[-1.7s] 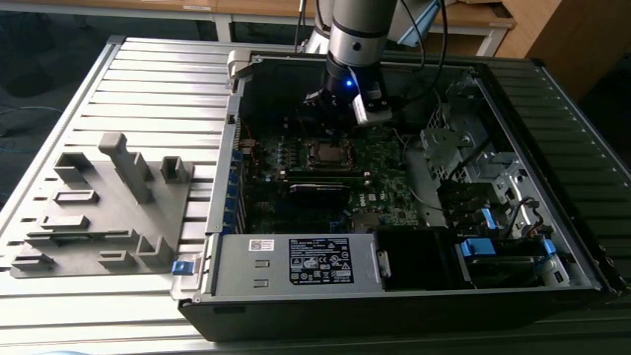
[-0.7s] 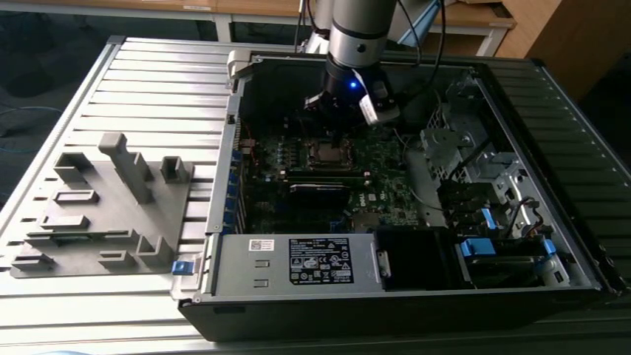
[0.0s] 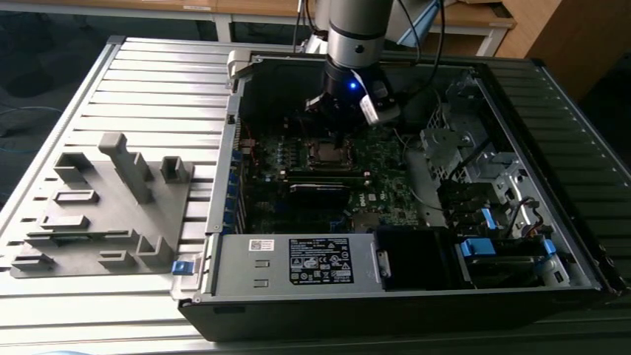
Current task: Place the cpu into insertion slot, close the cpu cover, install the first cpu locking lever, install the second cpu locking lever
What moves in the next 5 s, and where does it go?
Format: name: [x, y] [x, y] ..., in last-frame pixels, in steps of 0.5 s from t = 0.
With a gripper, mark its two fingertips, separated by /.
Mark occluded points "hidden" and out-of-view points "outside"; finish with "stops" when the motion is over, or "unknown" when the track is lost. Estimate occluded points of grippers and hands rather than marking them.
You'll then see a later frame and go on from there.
gripper: [340, 147]/[339, 147] [340, 147]/[339, 147] [338, 148]/[338, 148] [334, 148]/[334, 148] [329, 149]/[329, 149] [326, 150]/[325, 150] [321, 150]/[321, 150] stops

